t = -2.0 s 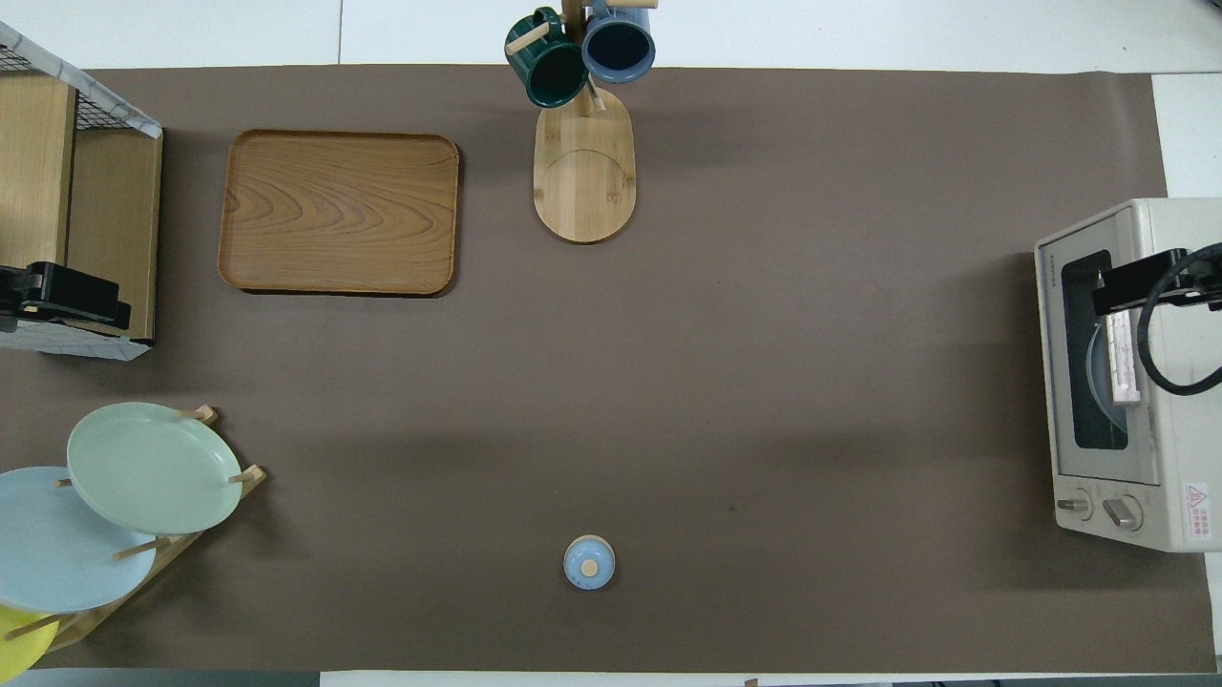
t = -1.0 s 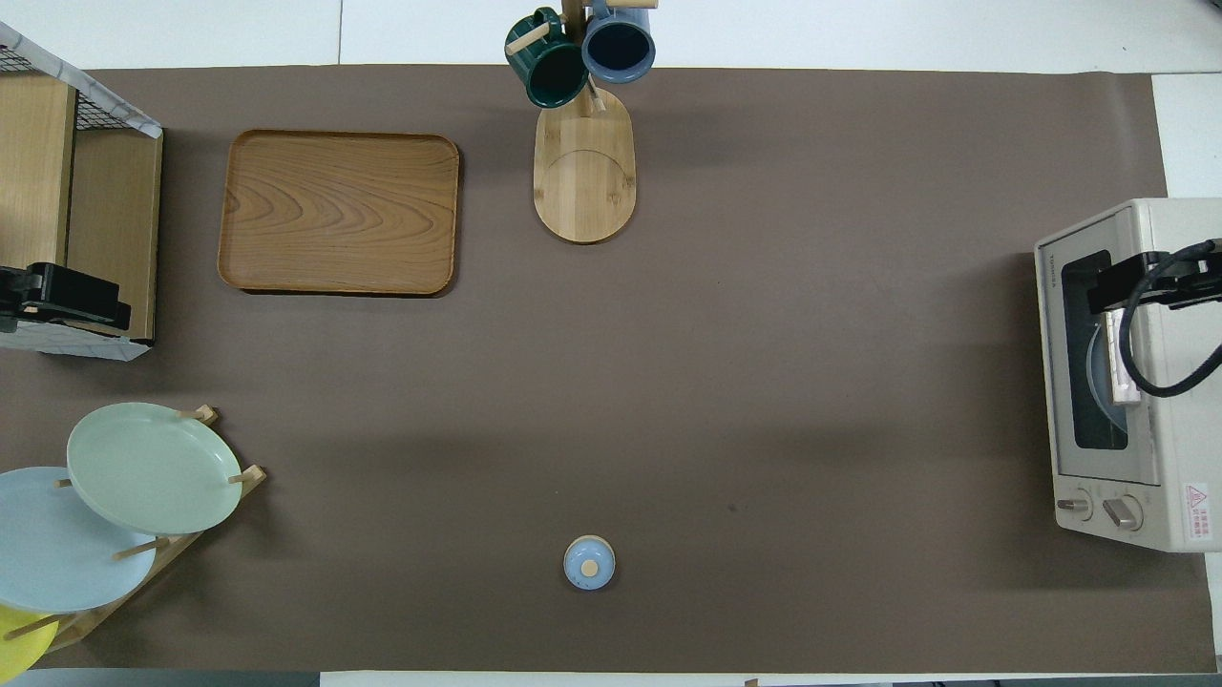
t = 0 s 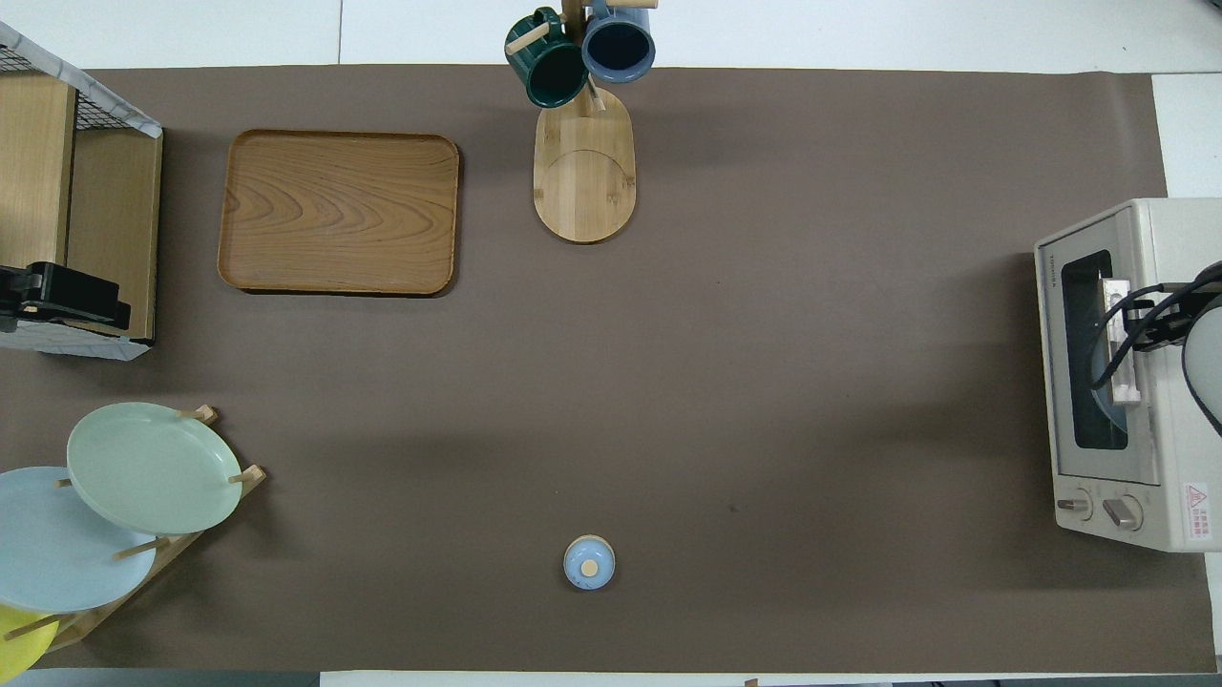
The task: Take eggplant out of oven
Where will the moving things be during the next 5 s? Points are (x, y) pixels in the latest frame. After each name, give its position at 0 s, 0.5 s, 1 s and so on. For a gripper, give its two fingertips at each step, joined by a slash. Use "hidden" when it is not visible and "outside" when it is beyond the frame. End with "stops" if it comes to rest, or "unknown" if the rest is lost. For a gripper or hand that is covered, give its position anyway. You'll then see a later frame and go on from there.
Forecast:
toaster oven door: (1098, 347) (1098, 347) (1084, 348) (1051, 349) (1010, 354) (995, 357) stops
robot's right gripper: (1140, 340)/(1139, 340) (1121, 340)/(1120, 340) (1114, 339)/(1113, 339) (1055, 332)/(1054, 332) (945, 323)/(944, 323) (909, 322)/(909, 322) (881, 299)/(877, 299) (1030, 332)/(978, 330) (1031, 344)/(990, 340) (986, 353)/(983, 353) (870, 338)/(868, 339)

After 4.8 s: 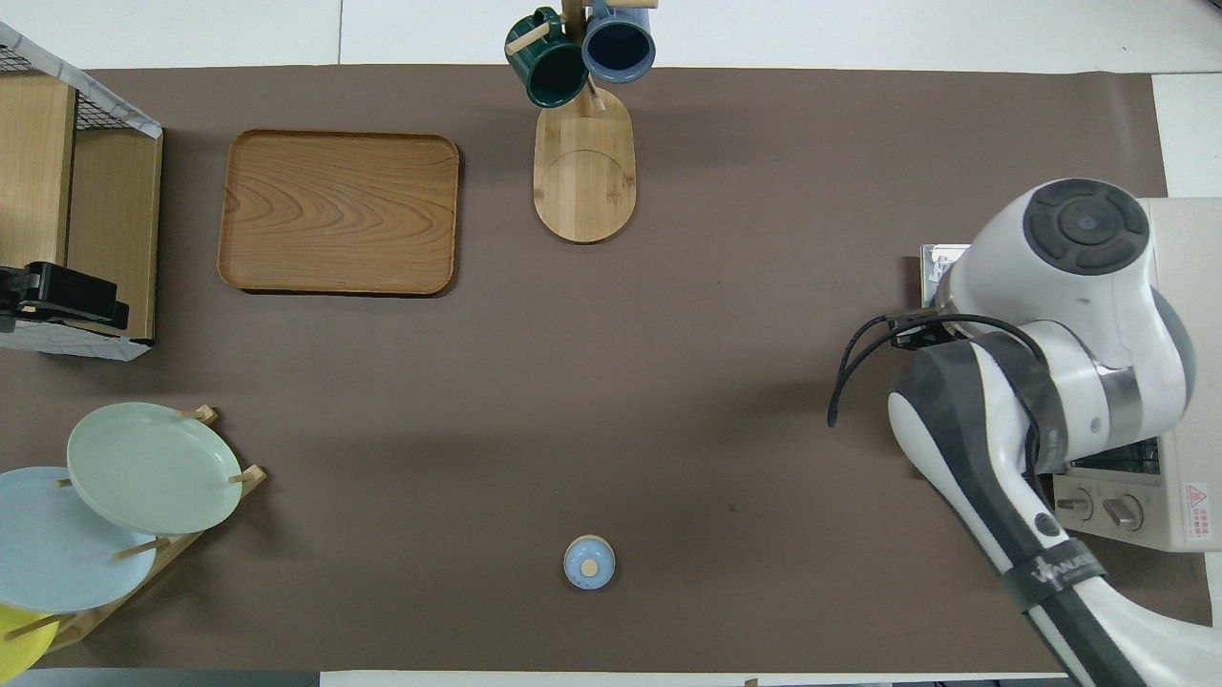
toaster oven door: (989, 359) (989, 359) (989, 359) (989, 359) (989, 359) (989, 359) (989, 359) (989, 359) (989, 358) (1023, 354) (1098, 347)
light blue plate: hidden (773, 343) (666, 369) (602, 383) stops
dark purple eggplant: hidden (796, 336) (688, 361) (623, 375) stops
robot's left gripper: (112, 314)/(5, 317) (112, 313)/(5, 316) (107, 309)/(1, 313) (103, 306)/outside (101, 297)/outside (312, 312)/(213, 329) (555, 353)/(475, 377) (637, 353)/(572, 380) (640, 351)/(582, 378) (640, 362)/(599, 381) (633, 373)/(614, 382)
robot's right gripper: (933, 343)/(931, 343) (755, 332)/(753, 332) (568, 361)/(566, 361) (540, 369)/(531, 368) (629, 332)/(592, 329) (854, 325)/(853, 325) (901, 361)/(900, 361) (913, 373)/(913, 373) (917, 372)/(916, 372) (1002, 357)/(1001, 357) (1130, 355)/(1129, 355)

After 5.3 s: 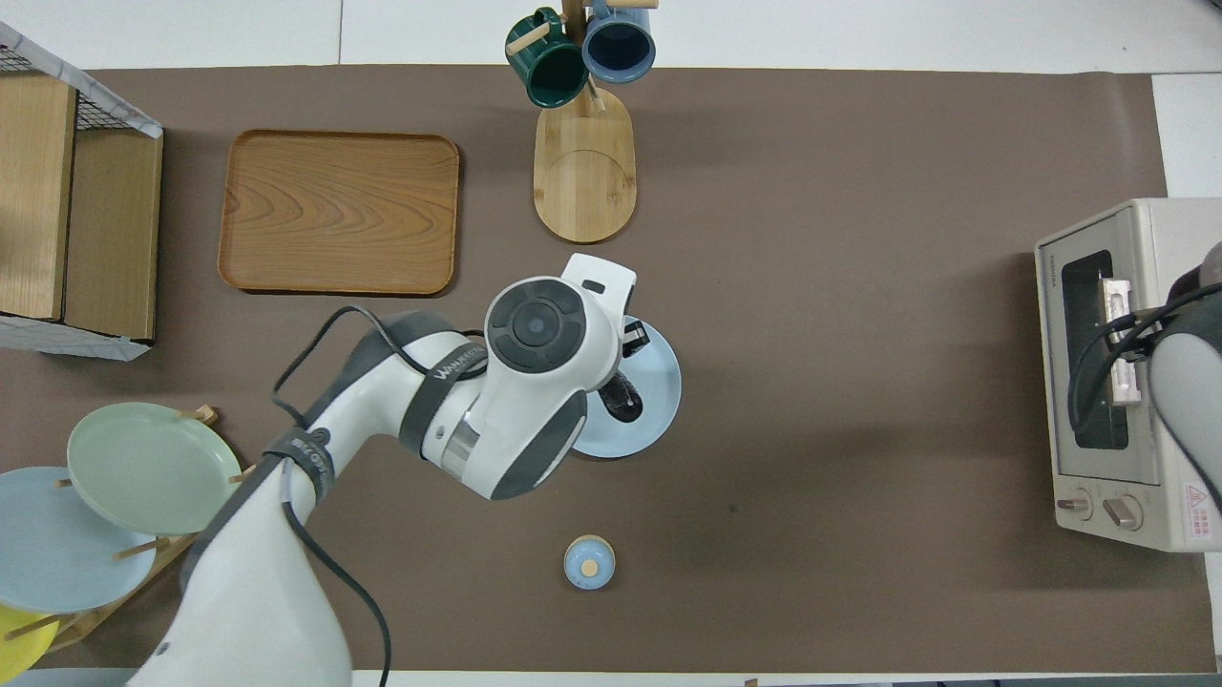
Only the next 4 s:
dark purple eggplant: (607, 359) (447, 243) (324, 187) (320, 172) (317, 158) stops
robot's left gripper: (608, 354)/(588, 364) (453, 241)/(431, 252) (327, 187)/(306, 193) (309, 154)/(288, 156) (325, 157)/(269, 161) (255, 143)/(180, 154) (106, 227)/outside (99, 351)/outside (143, 340)/(37, 352)
robot's right gripper: (1136, 349)/(1131, 350) outside/(1171, 337) outside/(1165, 342) outside/(1184, 334) outside/(1174, 319) outside/(1180, 314) outside outside/(1213, 320) outside/(1211, 324)

